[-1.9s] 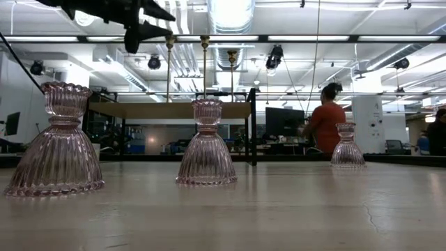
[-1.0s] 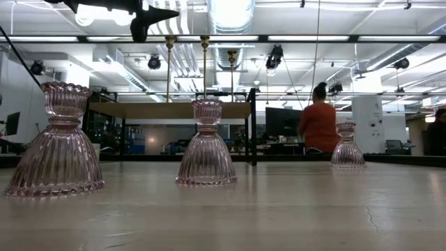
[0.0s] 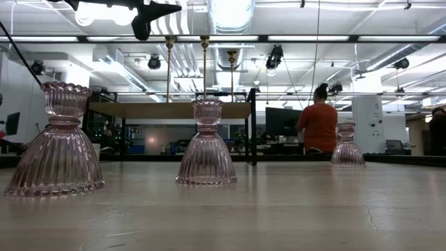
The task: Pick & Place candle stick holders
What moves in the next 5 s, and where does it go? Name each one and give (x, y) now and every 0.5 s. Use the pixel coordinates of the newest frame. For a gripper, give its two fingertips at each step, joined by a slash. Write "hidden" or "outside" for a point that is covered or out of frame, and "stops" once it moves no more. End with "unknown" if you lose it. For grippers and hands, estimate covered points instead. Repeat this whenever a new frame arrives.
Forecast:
robot's left gripper: (179, 7)/outside (184, 5)/outside outside outside outside outside outside stops

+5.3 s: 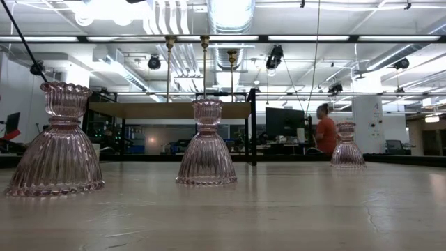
blue candle in glass jar: hidden hidden (291, 6) (254, 17) (249, 46) (242, 67) (235, 88) (234, 93) (232, 94) stops
robot's right gripper: outside outside outside (263, 18)/(263, 18) (255, 50)/(256, 50) (239, 79)/(239, 79) (241, 89)/(241, 89) (242, 90)/(242, 90) (240, 89)/(240, 89) (237, 89)/(241, 90) (226, 76)/(229, 78)

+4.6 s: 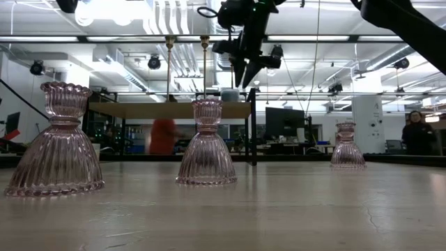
robot's right gripper: (236, 86)/(241, 88) (222, 76)/(223, 77) (224, 94)/(224, 94) (225, 97)/(225, 97) (214, 80)/(214, 80) (204, 66)/(204, 66) (194, 55)/(194, 55) (192, 53)/(192, 53) (191, 49)/(191, 49) (192, 47)/(192, 47) (207, 49)/(207, 49)

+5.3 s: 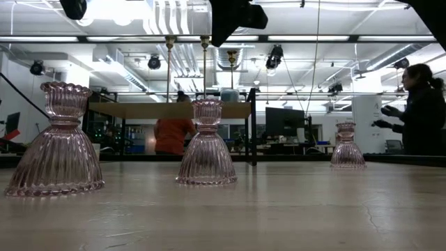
yellow candle in glass jar: hidden hidden hidden hidden hidden hidden hidden hidden (174, 56) (197, 85) (199, 95)
robot's left gripper: outside (100, 45)/(99, 27) (92, 84)/(83, 72) (65, 130)/(46, 125) (74, 140)/(54, 138) (68, 140)/(65, 139) (68, 138)/(66, 138) (85, 107)/(85, 107) (164, 45)/(164, 45) (194, 75)/(194, 75) (197, 92)/(197, 92)
robot's right gripper: (216, 46)/(216, 46) (204, 30)/(204, 30) outside outside outside outside outside outside outside outside outside

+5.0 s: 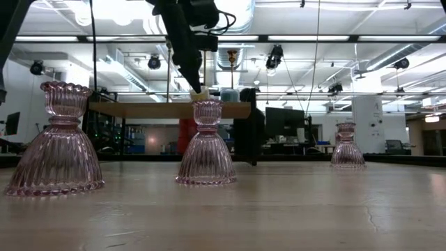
robot's left gripper: (197, 92)/(197, 92) (201, 85)/(201, 85) (184, 60)/(185, 58) (139, 22)/(137, 18) (60, 5)/outside outside outside outside outside outside (111, 27)/(111, 27)

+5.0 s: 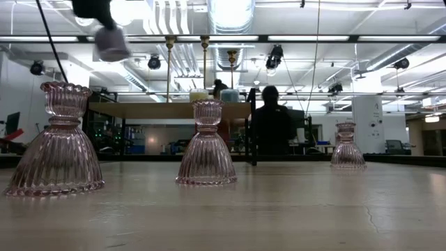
purple candle in glass jar: (111, 44) (132, 63) (152, 82) (168, 97) stops
robot's left gripper: (111, 27)/(111, 27) (166, 66)/(166, 66) (167, 92)/(167, 92) (169, 91)/(169, 91) (165, 68)/(167, 67) (162, 11)/(164, 7) outside outside outside outside (84, 6)/(84, 5)
robot's right gripper: outside outside outside outside outside outside outside outside outside (230, 23)/(230, 23) outside

